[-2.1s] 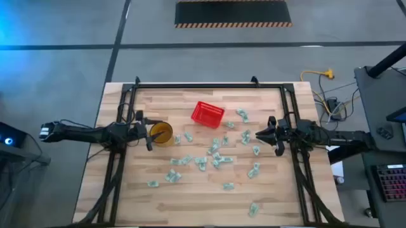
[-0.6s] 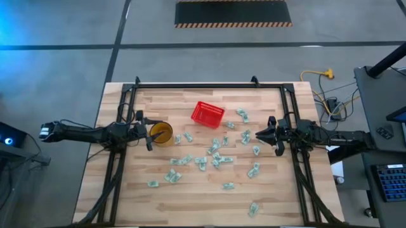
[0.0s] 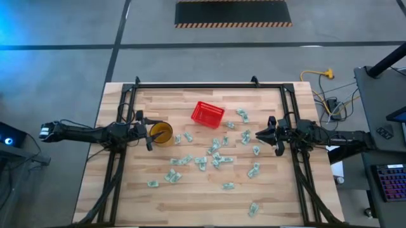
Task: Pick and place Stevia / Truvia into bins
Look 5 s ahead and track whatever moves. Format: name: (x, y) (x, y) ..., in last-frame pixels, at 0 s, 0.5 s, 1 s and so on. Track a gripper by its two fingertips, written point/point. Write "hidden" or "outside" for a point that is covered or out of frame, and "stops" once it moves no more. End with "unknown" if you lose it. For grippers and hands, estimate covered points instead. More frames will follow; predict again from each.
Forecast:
robot's left gripper: (163, 123)/(166, 132) (163, 123)/(166, 132) (163, 123)/(166, 132) (162, 118)/(164, 126) (151, 108)/(155, 117) (158, 139)/(154, 150) (165, 135)/(163, 146) (201, 150)/(196, 161) (200, 153)/(199, 163) stops
robot's right gripper: (256, 137)/(255, 135) (256, 137)/(255, 135) (257, 135)/(256, 133) (257, 135)/(256, 133) (259, 130)/(259, 128) (258, 145)/(257, 142) (266, 138)/(266, 135) (262, 146)/(261, 143) (248, 150)/(246, 148) (246, 146)/(245, 144) (246, 148)/(245, 145)

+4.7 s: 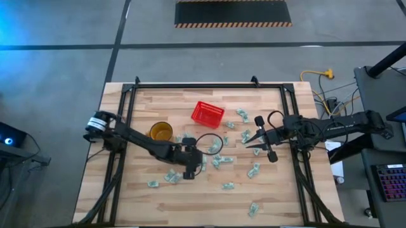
green sweetener packet: (200, 160) (200, 160) (200, 160) (206, 149) (209, 120) hidden hidden (209, 122) stops
green sweetener packet: (230, 125) (230, 125) (230, 125) (230, 125) (230, 125) (230, 125) (230, 125) (230, 125) (230, 125) hidden (230, 115)
robot's left gripper: (200, 155)/(200, 164) (198, 155)/(199, 162) (198, 159)/(198, 160) (204, 147)/(204, 147) (206, 114)/(206, 114) (204, 110)/(206, 115) (200, 131)/(201, 139) (194, 144)/(194, 152) stops
robot's right gripper: (246, 147)/(245, 144) (246, 148)/(245, 145) (246, 148)/(245, 145) (246, 148)/(245, 145) (246, 148)/(245, 145) (245, 149)/(244, 146) (236, 132)/(236, 130) (230, 127)/(231, 123) (231, 128)/(233, 122) (233, 127)/(234, 125) (236, 125)/(236, 125)

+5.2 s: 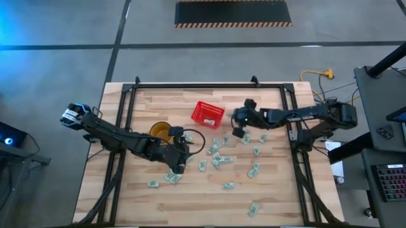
green sweetener packet: (230, 115) (214, 111) (212, 117) stops
green sweetener packet: (188, 137) (188, 137) (188, 137) hidden hidden hidden hidden hidden hidden hidden (209, 118)
robot's left gripper: (193, 144)/(194, 152) (193, 143)/(194, 152) (190, 142)/(191, 150) (186, 131)/(188, 138) (189, 130)/(190, 137) (189, 133)/(190, 140) (190, 139)/(190, 139) (197, 142)/(197, 142) (208, 120)/(208, 120) (205, 112)/(206, 113) (205, 109)/(207, 116)
robot's right gripper: (233, 116)/(233, 116) (217, 112)/(217, 112) (219, 117)/(220, 112) (235, 144)/(234, 140) (241, 148)/(240, 144) (242, 147)/(241, 145) (242, 147)/(241, 145) (242, 147)/(241, 145) (242, 147)/(241, 145) (241, 140)/(241, 138) (237, 144)/(237, 141)

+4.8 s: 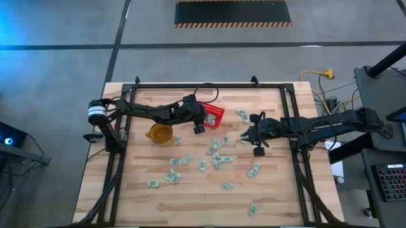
green sweetener packet: (225, 141) (225, 141) (225, 141) (225, 141) (225, 140) (220, 129) (215, 117) (214, 113) (206, 118) stops
robot's left gripper: (205, 110)/(206, 115) (204, 121)/(205, 129) (201, 135)/(201, 144) (201, 135)/(201, 144) (201, 135)/(201, 144) (197, 136)/(197, 144) (195, 136)/(195, 145) (194, 136)/(194, 144) (185, 133)/(187, 141) (184, 132)/(184, 139) (182, 133)/(183, 140)
robot's right gripper: (241, 139)/(241, 137) (231, 147)/(230, 144) (225, 144)/(225, 142) (225, 144)/(224, 142) (225, 144)/(224, 142) (224, 133)/(224, 133) (213, 115)/(213, 115) (213, 113)/(214, 110) (224, 132)/(224, 127) (229, 142)/(228, 137) (230, 144)/(228, 139)

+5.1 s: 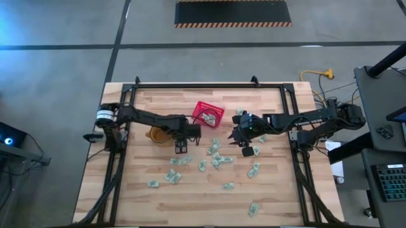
robot's left gripper: (181, 133)/(182, 140) (179, 134)/(179, 140) (177, 135)/(178, 141) (178, 139)/(179, 141) (182, 143)/(182, 143) (203, 135)/(203, 135) (208, 112)/(208, 112) (205, 107)/(206, 112) (201, 119)/(202, 126) (202, 137)/(202, 144) (200, 148)/(200, 155)
robot's right gripper: (230, 143)/(228, 139) (229, 143)/(228, 140) (229, 143)/(229, 140) (229, 143)/(229, 140) (229, 143)/(229, 140) (230, 143)/(229, 140) (230, 143)/(230, 141) (239, 140)/(238, 138) (243, 134)/(243, 131) stops

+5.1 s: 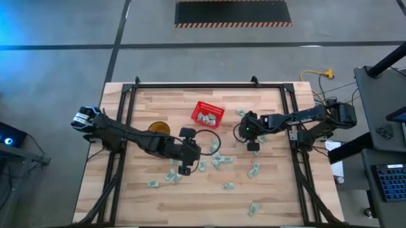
green sweetener packet: hidden hidden (220, 115) (216, 112) (213, 114) stops
robot's left gripper: (200, 148)/(199, 156) (191, 150)/(191, 156) (182, 153)/(182, 159) (184, 154)/(185, 160) (184, 155)/(185, 161) (186, 154)/(187, 161) (188, 156)/(189, 161) (195, 149)/(195, 149) (206, 116)/(206, 116) (204, 110)/(205, 112) (208, 133)/(207, 139)
robot's right gripper: (244, 134)/(244, 134) (231, 128)/(231, 128) (219, 117)/(219, 117) (211, 115)/(212, 114) (215, 117)/(215, 112) (232, 126)/(232, 122) (243, 138)/(243, 134) (246, 137)/(246, 134) stops

